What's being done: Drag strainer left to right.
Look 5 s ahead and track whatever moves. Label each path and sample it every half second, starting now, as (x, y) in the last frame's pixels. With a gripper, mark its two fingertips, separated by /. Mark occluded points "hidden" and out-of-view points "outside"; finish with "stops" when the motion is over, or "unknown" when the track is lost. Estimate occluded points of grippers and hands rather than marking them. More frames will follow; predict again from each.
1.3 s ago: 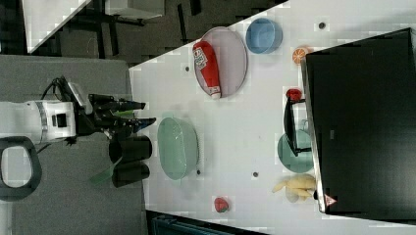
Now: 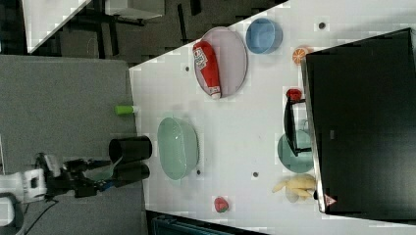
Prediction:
green oval strainer: (177, 148) (177, 148) (177, 148) (178, 148) (180, 149) (187, 148) (198, 147) (208, 146) (223, 145) (237, 144) (244, 145)
black robot gripper: (111, 162)/(115, 182) (136, 158)/(143, 176) (161, 153)/(167, 172) (180, 146)/(182, 169) (182, 138)/(186, 163) (191, 134)/(195, 161) (203, 132)/(206, 161) (215, 131)/(217, 160) (231, 129)/(232, 160) (247, 127)/(248, 159) (255, 125)/(258, 157)

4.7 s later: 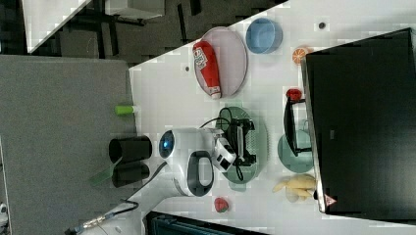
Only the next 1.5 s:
black robot gripper: (253, 127)/(254, 159) (240, 127)/(244, 158) (197, 132)/(205, 163) (174, 135)/(183, 166)

